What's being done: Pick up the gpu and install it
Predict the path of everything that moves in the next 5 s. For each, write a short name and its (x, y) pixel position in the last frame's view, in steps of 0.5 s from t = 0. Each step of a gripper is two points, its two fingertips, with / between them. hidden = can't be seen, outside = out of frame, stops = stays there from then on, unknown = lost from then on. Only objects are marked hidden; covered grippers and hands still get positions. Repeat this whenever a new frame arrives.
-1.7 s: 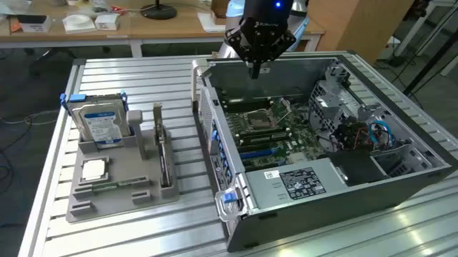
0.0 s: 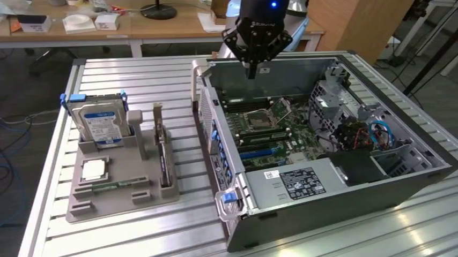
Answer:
gripper: (249, 76)/(248, 76) (238, 77)/(238, 77) (227, 78)/(227, 78) (217, 79)/(217, 79) (207, 80)/(207, 80) (196, 81)/(196, 81) (185, 82)/(184, 82) (173, 83)/(173, 83) (163, 84)/(163, 84) (157, 85)/(157, 85) (157, 85)/(157, 85)

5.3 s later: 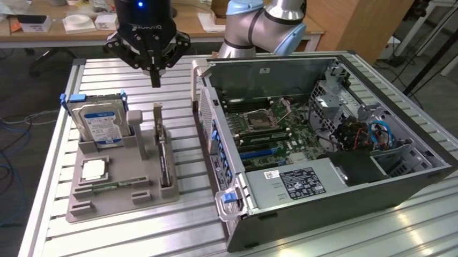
gripper: (157, 85)/(157, 85) (157, 85)/(157, 85) (161, 85)/(153, 85) (165, 84)/(148, 85) (166, 86)/(145, 87) (166, 93)/(145, 95) (166, 99)/(145, 100) (167, 104)/(146, 105) (167, 109)/(147, 110) (168, 115)/(147, 116) (167, 119)/(147, 121)

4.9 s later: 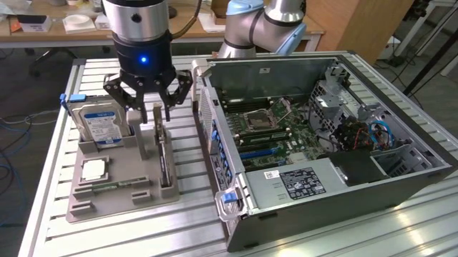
gripper: (167, 118)/(147, 120) (167, 121)/(147, 123) (166, 125)/(147, 127) (166, 127)/(147, 129) (166, 127)/(147, 129) (166, 129)/(147, 131) (167, 132)/(148, 134) (167, 135)/(148, 137) (167, 137)/(149, 139) (168, 143)/(149, 146) (171, 146)/(153, 149)

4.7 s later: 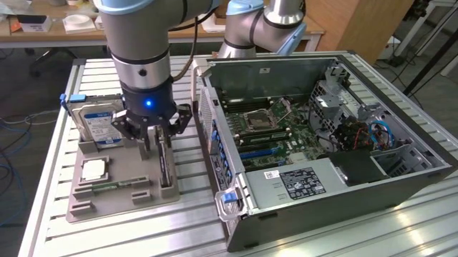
gripper: (169, 145)/(150, 147) (172, 148)/(154, 150) (173, 154)/(155, 156) (174, 156)/(155, 159) (174, 157)/(155, 160) (174, 157)/(156, 159) (173, 156)/(155, 158) (173, 156)/(156, 158) (172, 156)/(158, 158) stops

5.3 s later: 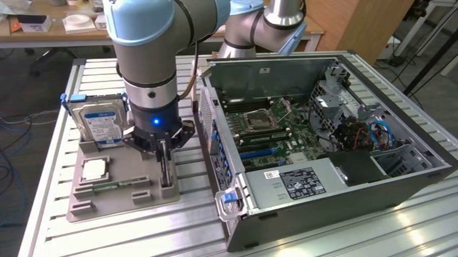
graphics card: (163, 151) (163, 151) (163, 151) (163, 151) (163, 148) (162, 143) (161, 136) (160, 128) (159, 120) (158, 111) (157, 103)
gripper: (168, 157)/(161, 158) (168, 157)/(161, 158) (168, 157)/(161, 158) (168, 157)/(161, 158) (168, 154)/(160, 155) (167, 149)/(159, 150) (167, 143)/(158, 144) (166, 136)/(157, 137) (165, 128)/(156, 129) (164, 120)/(154, 121) (163, 111)/(153, 112)

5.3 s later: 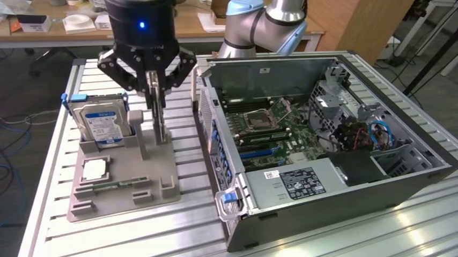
graphics card: (156, 98) (159, 95) (162, 93) (164, 91) (169, 89) (178, 87) (186, 86) (194, 84) (203, 83) (215, 81) (226, 80)
gripper: (162, 105)/(152, 106) (161, 98)/(151, 99) (161, 98)/(151, 99) (165, 98)/(155, 99) (175, 97)/(165, 98) (185, 96)/(175, 97) (193, 95)/(184, 96) (198, 93)/(188, 93) (205, 91)/(196, 91) (216, 90)/(207, 90) (227, 89)/(218, 89)

